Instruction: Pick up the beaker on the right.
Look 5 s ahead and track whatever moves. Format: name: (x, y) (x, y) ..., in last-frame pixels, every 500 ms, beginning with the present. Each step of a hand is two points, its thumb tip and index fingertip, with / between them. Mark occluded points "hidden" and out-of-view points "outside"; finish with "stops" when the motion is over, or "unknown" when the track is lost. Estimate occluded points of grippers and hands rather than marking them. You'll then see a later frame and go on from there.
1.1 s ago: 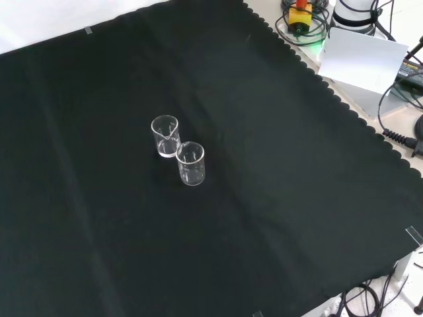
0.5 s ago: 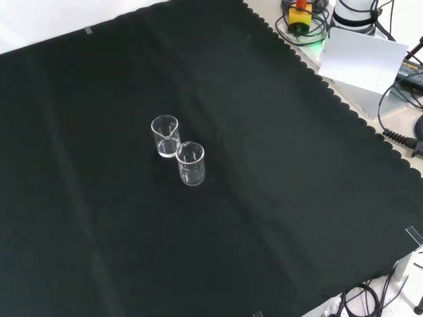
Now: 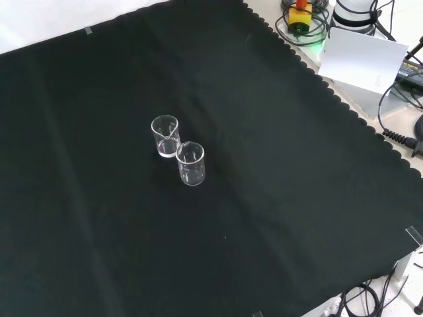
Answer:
white robot hand: outside outside outside (186, 71)/(136, 62) (186, 90)/(135, 86) (187, 107)/(137, 107) (188, 114)/(138, 117) (188, 120)/(140, 125) (187, 124)/(140, 129) (184, 127)/(139, 133) (185, 129)/(139, 137)

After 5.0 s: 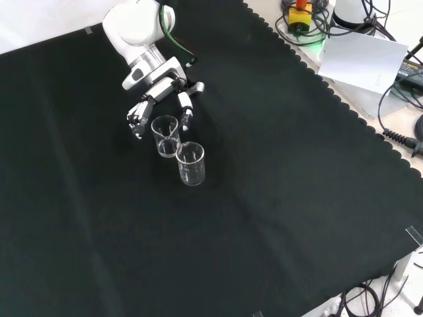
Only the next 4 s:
clear glass beaker: (166, 136) (166, 136) (166, 136) (166, 137) (165, 137) (164, 136) (164, 131) (161, 119) (161, 111)
white robot hand: (185, 129)/(139, 137) (185, 131)/(141, 141) (184, 133)/(141, 142) (184, 134)/(141, 143) (182, 137)/(141, 144) (181, 138)/(142, 145) (183, 134)/(148, 139) (182, 123)/(144, 127) (183, 114)/(144, 119)

